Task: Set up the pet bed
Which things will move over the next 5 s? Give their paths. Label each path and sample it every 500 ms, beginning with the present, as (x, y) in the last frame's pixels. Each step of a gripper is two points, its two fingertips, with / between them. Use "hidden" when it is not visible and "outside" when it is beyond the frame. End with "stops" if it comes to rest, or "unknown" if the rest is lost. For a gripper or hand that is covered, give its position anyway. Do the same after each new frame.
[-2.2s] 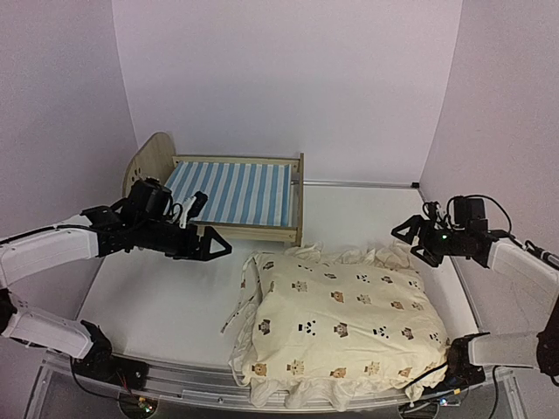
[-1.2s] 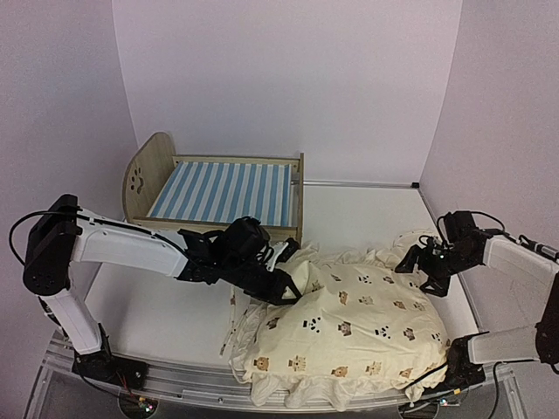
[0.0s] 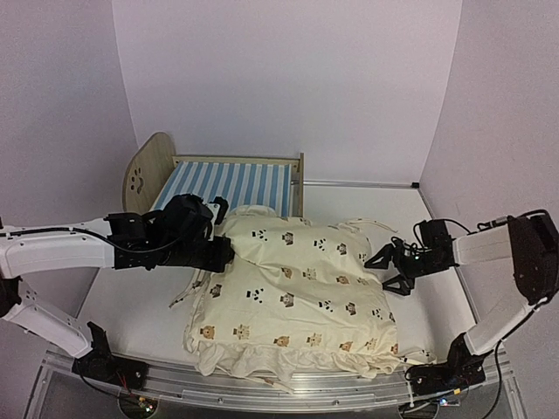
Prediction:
cream bear-print cushion: (293, 295) (283, 289) (268, 258) (243, 181) (226, 163) (222, 178) (221, 188) (222, 189) (222, 189) (227, 188) (244, 193)
wooden pet bed frame: (214, 194) (214, 194) (214, 194) (214, 194) (214, 194) (214, 194) (214, 194) (214, 194) (214, 194) (220, 194) (238, 200)
robot's left gripper: (231, 255)/(232, 255) (221, 256)/(222, 256) (217, 207)/(218, 207) (203, 117)/(204, 117) (182, 103)/(184, 103) (176, 133)/(178, 133) (168, 152)/(180, 152) (153, 123)/(183, 121) (114, 152)/(145, 148) (130, 164)/(143, 162) (153, 167)/(156, 166)
robot's right gripper: (366, 265)/(381, 286) (340, 270)/(348, 282) (328, 238)/(328, 239) (310, 155)/(311, 156) (283, 142)/(283, 142) (276, 173)/(276, 174) (265, 159)/(281, 168) (286, 160)/(309, 171) (294, 187)/(319, 198) (293, 205)/(307, 210) (318, 204)/(321, 205)

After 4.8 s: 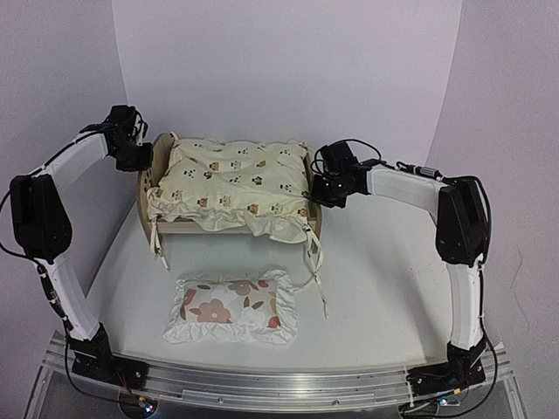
cream bear-print cushion: (234, 187) (259, 203) (266, 211) (268, 214) (268, 214) (269, 214) (270, 214) (270, 214) (271, 213) (281, 211) (284, 210)
wooden pet bed frame: (228, 195) (252, 208) (260, 215) stops
robot's left gripper: (146, 166)/(150, 165) (169, 174)/(173, 173) (173, 184)/(182, 183) (148, 183)/(180, 178) (124, 200)/(157, 194) (125, 218)/(157, 214) (126, 218)/(157, 214) (126, 217)/(156, 213) (144, 209)/(167, 206) (157, 197)/(175, 194) (185, 196)/(197, 195)
robot's right gripper: (311, 199)/(314, 200) (342, 220)/(346, 221) (344, 233)/(373, 234) (304, 188)/(336, 182) (197, 243)/(221, 221) (183, 234)/(203, 212) (178, 237)/(192, 218) (191, 220)/(191, 220) (194, 217)/(194, 217) (205, 175)/(206, 175) (217, 170)/(218, 170)

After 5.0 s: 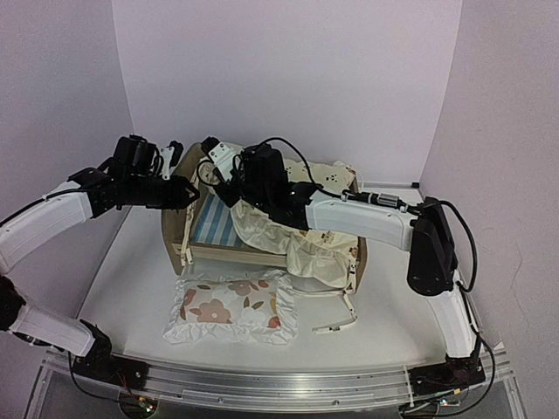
robot's left gripper: (188, 195)/(198, 195) (178, 191)/(191, 191) (184, 200)/(199, 200) (188, 204)/(199, 204) (199, 204)/(199, 204) (184, 179)/(185, 179) (180, 178)/(181, 178) (177, 201)/(178, 201) (174, 178)/(175, 178) (175, 183)/(176, 183) (180, 203)/(182, 203)
robot's right gripper: (218, 170)/(219, 170) (222, 173)/(222, 173) (223, 174)/(224, 174) (225, 174)/(225, 174) (226, 175)/(226, 174) (230, 179)/(230, 178) (231, 183)/(231, 183) (230, 194)/(231, 194) (230, 195)/(231, 195) (233, 204)/(233, 204) (236, 215)/(237, 215)

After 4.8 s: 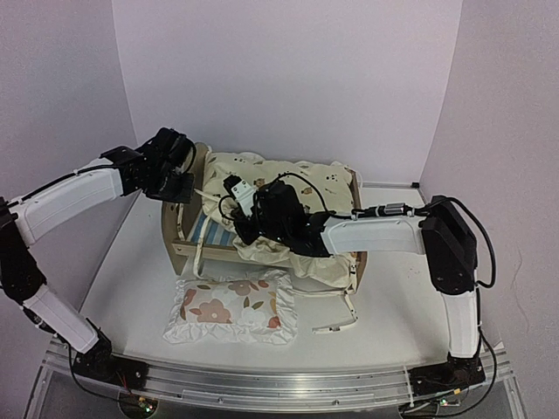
cream bear-print cushion: (279, 214) (279, 214) (274, 215) (272, 215) (273, 209) (275, 203) stops
wooden pet bed frame: (262, 217) (262, 217) (262, 217) (262, 217) (265, 213) (269, 208) (273, 204) stops
small floral ruffled pillow: (231, 307) (231, 307) (231, 307) (231, 307) (231, 307) (231, 307) (232, 307) (233, 309) (251, 317) (276, 329) (284, 333)
robot's left gripper: (181, 191)/(181, 191) (173, 220)/(178, 220) (165, 224)/(180, 224) (149, 217)/(172, 215) (176, 215)/(179, 215) (179, 209)/(182, 209) (181, 205)/(185, 205) stops
robot's right gripper: (236, 212)/(236, 212) (232, 212)/(232, 212) (214, 217)/(214, 217) (207, 227)/(213, 221) (210, 237)/(222, 223) (220, 258)/(234, 244) (202, 268)/(213, 261) (184, 265)/(194, 261) (221, 286)/(230, 280) (207, 280)/(217, 273) (182, 284)/(196, 276)

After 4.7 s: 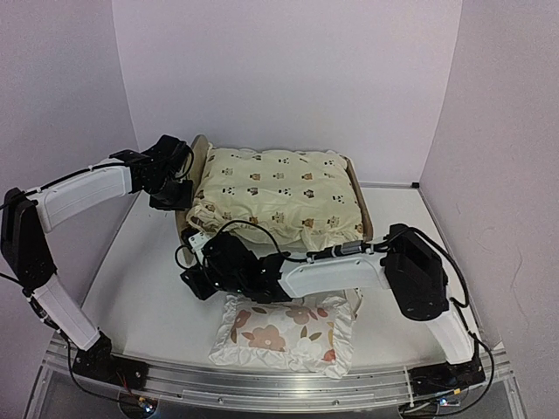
robot's left gripper: (181, 203)/(185, 203) (181, 204)/(185, 204) (181, 205)/(185, 205) (181, 205)/(185, 205) (177, 212)/(181, 212) (158, 202)/(182, 199) (151, 236)/(173, 230) (171, 273)/(185, 268) (185, 279)/(193, 275) (188, 277)/(189, 277) (181, 274)/(181, 274)
robot's right gripper: (185, 276)/(197, 268) (184, 283)/(200, 273) (191, 277)/(203, 269) (201, 274)/(201, 274) (200, 293)/(200, 293) (186, 301)/(186, 301) (185, 304)/(185, 304) (182, 307)/(182, 307) (185, 310)/(185, 310) (189, 319)/(205, 299) (216, 287)/(236, 265)

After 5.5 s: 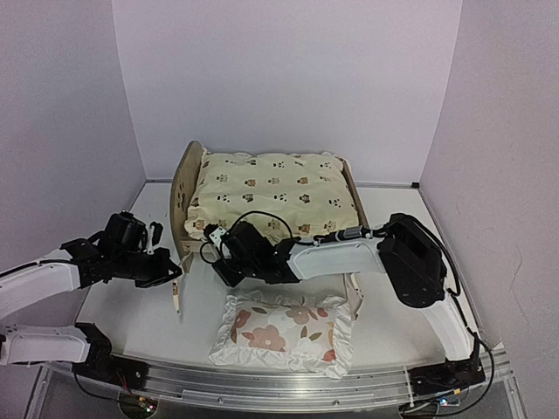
small floral ruffled pillow: (284, 333) (284, 333) (284, 333) (284, 333) (284, 333) (284, 333) (285, 334) (291, 336) (297, 338) stops
robot's left gripper: (180, 272)/(180, 272) (178, 272)/(179, 272) (178, 264)/(179, 264) (186, 267)/(186, 266) (194, 269)/(194, 269) (181, 270)/(182, 269) (181, 276)/(182, 276) (186, 287)/(193, 285) (162, 281)/(186, 271) (151, 298)/(165, 290) (160, 296)/(169, 292)
robot's right gripper: (216, 268)/(230, 256) (221, 264)/(221, 264) (200, 280)/(203, 277) (227, 299)/(240, 287) (233, 295)/(242, 287) (189, 298)/(195, 293) (213, 310)/(220, 304) (235, 312)/(242, 305) (229, 309)/(240, 299) (212, 294)/(225, 283) (219, 302)/(232, 291)

